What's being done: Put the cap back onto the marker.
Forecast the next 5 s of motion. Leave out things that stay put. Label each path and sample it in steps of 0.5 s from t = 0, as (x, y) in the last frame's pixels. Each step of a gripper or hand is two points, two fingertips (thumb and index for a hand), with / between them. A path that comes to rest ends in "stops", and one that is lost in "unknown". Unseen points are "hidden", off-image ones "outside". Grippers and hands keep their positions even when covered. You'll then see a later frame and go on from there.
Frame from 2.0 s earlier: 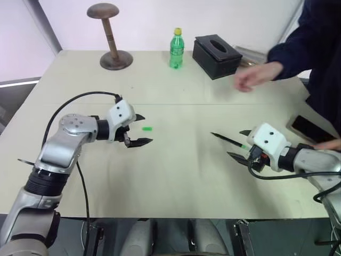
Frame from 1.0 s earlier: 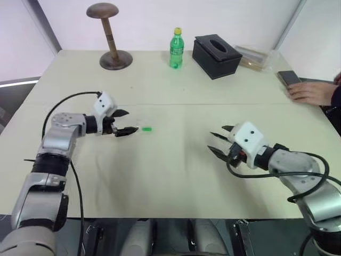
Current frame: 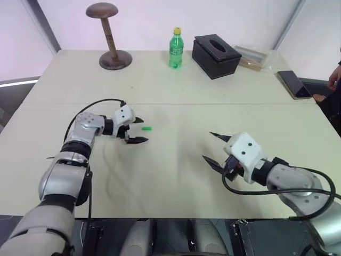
green marker cap: (146, 129) (146, 129) (149, 130) (162, 132) (157, 134) (152, 134) (149, 134) (151, 134) (157, 133) (165, 130) (174, 127)
black marker: (232, 141) (232, 141) (232, 141) (232, 141) (232, 141) (232, 141) (232, 141) (232, 142) (231, 144) (222, 141) (212, 139)
left gripper: (144, 122)/(149, 139) (145, 124)/(150, 139) (148, 129)/(149, 132) (161, 131)/(162, 135) (157, 132)/(157, 137) (152, 131)/(152, 136) (149, 132)/(149, 137) (151, 132)/(150, 137) (157, 131)/(156, 135) (165, 128)/(164, 132) (174, 125)/(172, 129)
right gripper: (217, 137)/(202, 155) (216, 143)/(201, 163) (220, 146)/(205, 165) (231, 142)/(215, 160) (243, 126)/(230, 143) (238, 131)/(226, 145) (234, 135)/(223, 148) (233, 139)/(228, 146) (232, 141)/(230, 145) (223, 139)/(221, 143) (214, 136)/(211, 141)
hand on the left: (335, 89)/(329, 87) (336, 90)/(332, 87) (334, 89)/(328, 84) outside outside outside outside outside outside outside (299, 82)/(297, 78)

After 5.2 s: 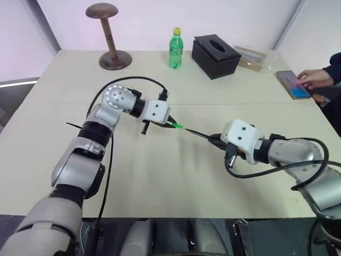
green marker cap: (177, 125) (178, 126) (178, 127) (178, 127) (178, 126) (179, 127) (179, 128) (179, 128) (179, 127) (175, 133) (173, 134)
black marker: (208, 138) (207, 137) (206, 137) (206, 137) (206, 137) (206, 137) (204, 136) (202, 136) (200, 137) (196, 142) (194, 143)
smartphone: (294, 85) (308, 71) (325, 54) (335, 48) (336, 54) (336, 56) (335, 60) (334, 63) (334, 65) stops
left gripper: (177, 123)/(175, 128) (178, 124)/(176, 129) (178, 125)/(177, 129) (178, 125)/(176, 129) (178, 124)/(176, 129) (179, 125)/(178, 129) (180, 125)/(178, 130) (180, 125)/(178, 130) (180, 124)/(178, 129) (176, 130)/(174, 135) (174, 132)/(172, 137)
right gripper: (210, 135)/(208, 140) (209, 135)/(207, 139) (208, 135)/(206, 140) (208, 135)/(206, 140) (208, 135)/(206, 140) (208, 135)/(206, 140) (206, 134)/(204, 139) (204, 135)/(202, 139) (202, 136)/(200, 140) (198, 141)/(196, 145) (196, 142)/(194, 146)
hand on the left: (299, 82)/(297, 78) (311, 72)/(307, 70) (327, 57)/(321, 60) (338, 53)/(332, 56) (340, 57)/(334, 61) (340, 59)/(334, 63) (339, 63)/(332, 66) (339, 63)/(331, 68) (339, 62)/(331, 69) stops

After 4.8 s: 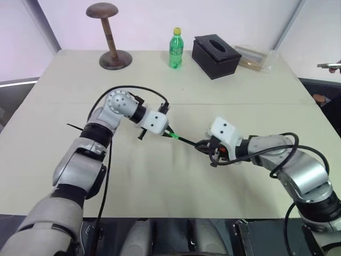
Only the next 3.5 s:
green marker cap: (173, 135) (174, 133) (174, 133) (172, 135) (178, 135) (217, 125) (244, 129) (254, 134)
black marker: (194, 144) (194, 142) (194, 141) (192, 143) (197, 143) (232, 136) (252, 142) (259, 148)
left gripper: (174, 133)/(172, 138) (175, 131)/(173, 136) (176, 130)/(173, 135) (186, 127)/(179, 141) (179, 122)/(171, 144) (171, 119)/(170, 144) (164, 118)/(168, 141) (167, 122)/(170, 146)
right gripper: (196, 143)/(194, 147) (196, 141)/(194, 145) (195, 140)/(194, 144) (193, 141)/(191, 145) (199, 141)/(197, 145) (235, 136)/(232, 140) (254, 140)/(250, 144) (258, 143)/(246, 152)

